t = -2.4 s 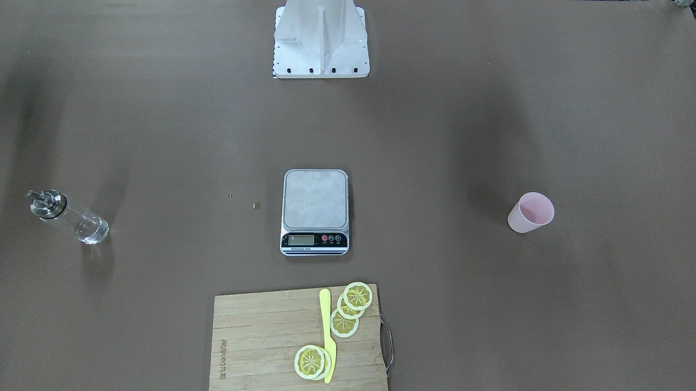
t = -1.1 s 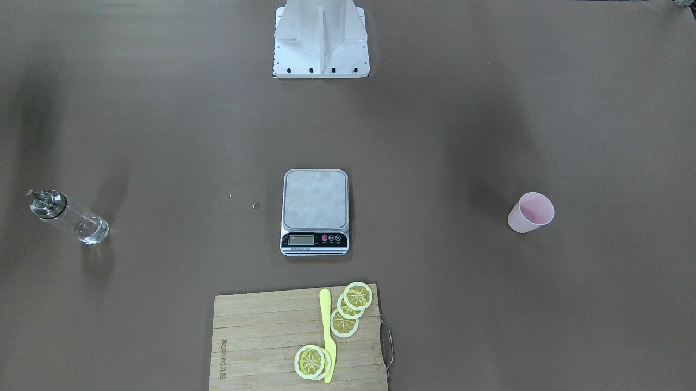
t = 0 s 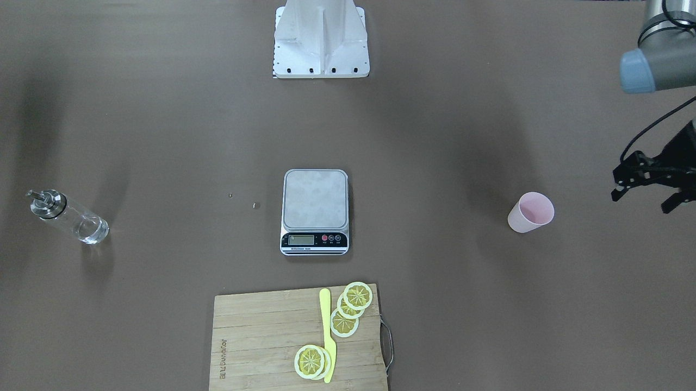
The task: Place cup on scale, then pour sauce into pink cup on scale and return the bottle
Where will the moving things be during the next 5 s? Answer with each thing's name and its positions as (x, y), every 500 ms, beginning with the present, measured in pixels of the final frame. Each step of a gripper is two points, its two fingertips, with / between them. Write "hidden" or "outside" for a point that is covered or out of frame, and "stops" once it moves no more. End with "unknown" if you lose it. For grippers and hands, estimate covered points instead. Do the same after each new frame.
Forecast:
pink plastic cup: (531, 212) (531, 212) (531, 212) (531, 212) (483, 201) (430, 189) (384, 186) (340, 187) (314, 188) stops
robot's left gripper: (668, 211)/(620, 199) (589, 216)/(549, 210) (571, 220)/(540, 214) (560, 222)/(538, 217) (538, 215)/(537, 215) (476, 198)/(475, 198) (375, 181)/(374, 181) (337, 187)/(336, 187) (331, 189)/(330, 189) (327, 189)/(326, 189) (344, 190)/(315, 183)

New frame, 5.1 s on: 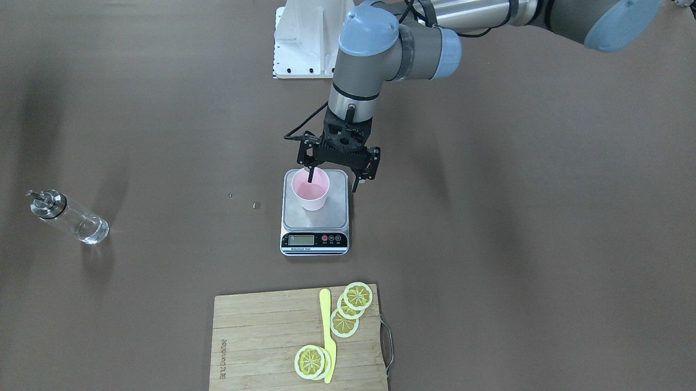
robot's left gripper: (349, 190)/(315, 182) (462, 205)/(415, 191) (659, 211)/(603, 196) outside/(688, 184) outside/(694, 180) stops
robot's right gripper: outside outside (17, 156)/outside (58, 161)/(13, 160) (81, 174)/(36, 173) (89, 194)/(45, 195) (107, 206)/(64, 209) (109, 209)/(66, 213) (103, 211)/(58, 215) (101, 220)/(56, 224) (97, 227)/(53, 230)

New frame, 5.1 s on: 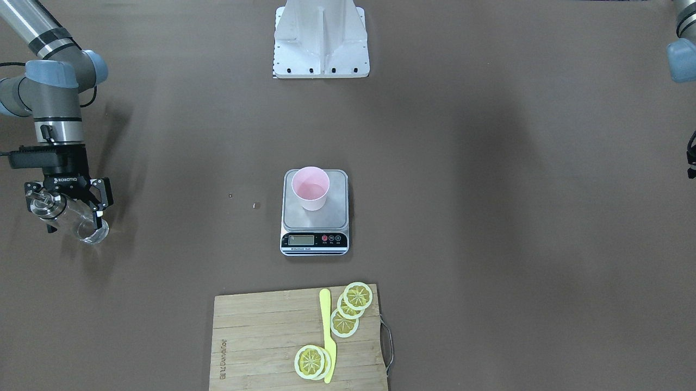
glass bottle with metal spout: (70, 217) (71, 215) (73, 213) (76, 209) (92, 200) (138, 187) (184, 173) (198, 162) (204, 152) (210, 145) (215, 145)
robot's left gripper: outside/(693, 177) outside/(693, 177) outside/(693, 177) outside/(692, 176) outside/(691, 158) outside outside outside stops
robot's right gripper: (97, 227)/(54, 230) (94, 229)/(62, 232) (91, 227)/(59, 231) (100, 223)/(65, 226) (120, 214)/(84, 216) (168, 201)/(133, 200) (195, 187)/(165, 184) (203, 177)/(176, 171) (197, 164)/(173, 156) (202, 158)/(180, 149) (205, 160)/(187, 152)

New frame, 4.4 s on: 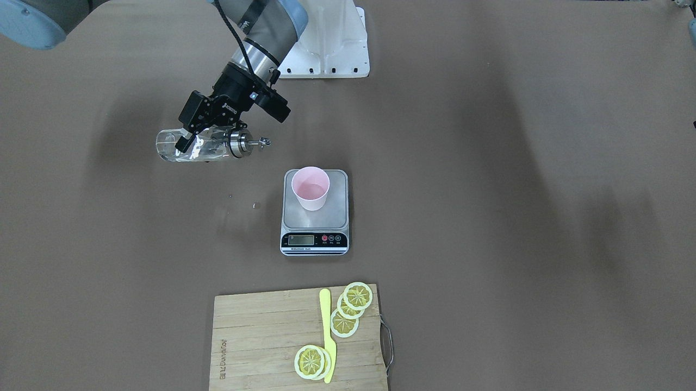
glass bottle with metal spout: (209, 144) (214, 145) (219, 146) (224, 147) (222, 148) (221, 152) (220, 154) (220, 152) (222, 148) (225, 144) (227, 142)
robot's right gripper: (199, 159)/(177, 150) (203, 160)/(184, 151) (209, 160)/(193, 152) (209, 158)/(195, 149) (206, 161)/(193, 153) (203, 164)/(191, 156) (202, 165)/(191, 156) (208, 163)/(199, 154) (209, 159)/(202, 149) (204, 153)/(197, 142) (206, 151)/(199, 140)

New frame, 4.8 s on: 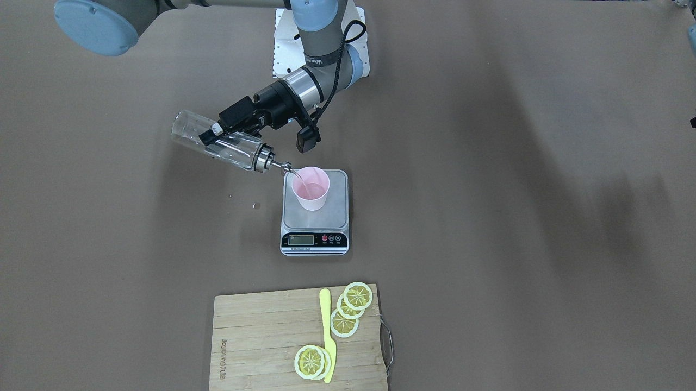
glass bottle with metal spout: (226, 142) (228, 141) (231, 140) (232, 144) (231, 148) (205, 166) (172, 174) (138, 181) (107, 188) (104, 198) (106, 209)
robot's right gripper: (205, 152)/(197, 141) (207, 151)/(199, 139) (211, 151)/(201, 138) (223, 159)/(211, 146) (217, 162)/(197, 151) (204, 180)/(176, 175) (188, 189)/(155, 189) (159, 197)/(123, 200) (130, 199)/(94, 204) (127, 212)/(94, 219) (141, 222)/(110, 229)

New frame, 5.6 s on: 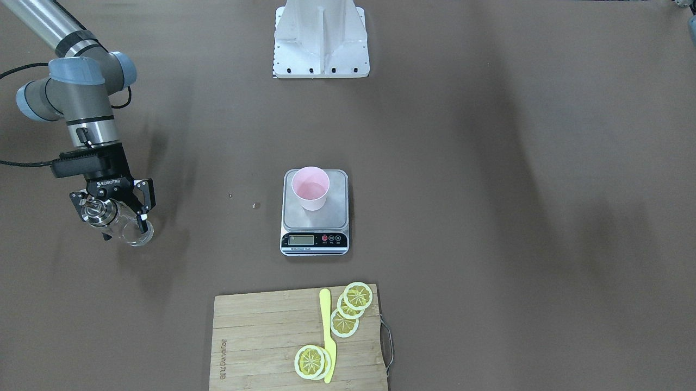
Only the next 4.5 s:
robot's right gripper: (142, 232)/(111, 238) (140, 231)/(108, 236) (138, 231)/(107, 236) (136, 230)/(105, 235) (142, 224)/(99, 231) (144, 220)/(101, 227) (138, 190)/(95, 199) (128, 165)/(85, 174) (86, 166)/(42, 175) outside

